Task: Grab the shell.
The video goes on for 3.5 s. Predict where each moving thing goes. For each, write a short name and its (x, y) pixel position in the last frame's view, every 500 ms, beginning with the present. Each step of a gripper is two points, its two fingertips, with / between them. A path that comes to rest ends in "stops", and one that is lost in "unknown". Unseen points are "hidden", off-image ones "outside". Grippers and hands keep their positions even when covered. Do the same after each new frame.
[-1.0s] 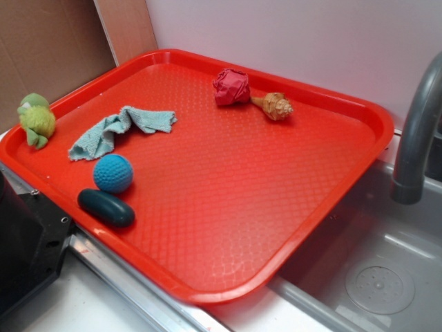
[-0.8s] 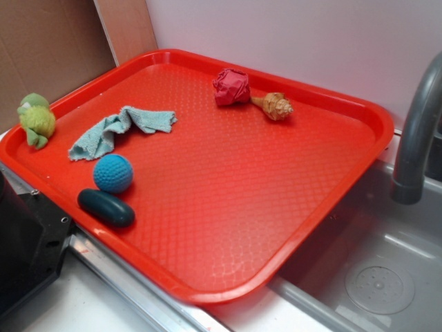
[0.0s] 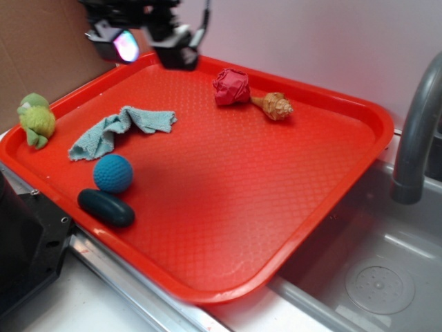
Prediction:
tan spiral seashell: (274, 106) (274, 106) (274, 106) (274, 106) (264, 100) (237, 86) (210, 71) (189, 59)
robot's right gripper: (136, 64)/(184, 68) (171, 80)/(222, 74) (183, 82)/(233, 75) (229, 91)/(280, 85) (252, 103)/(302, 100) (259, 119)/(307, 117) (227, 126)/(266, 127) (161, 41)/(201, 46)

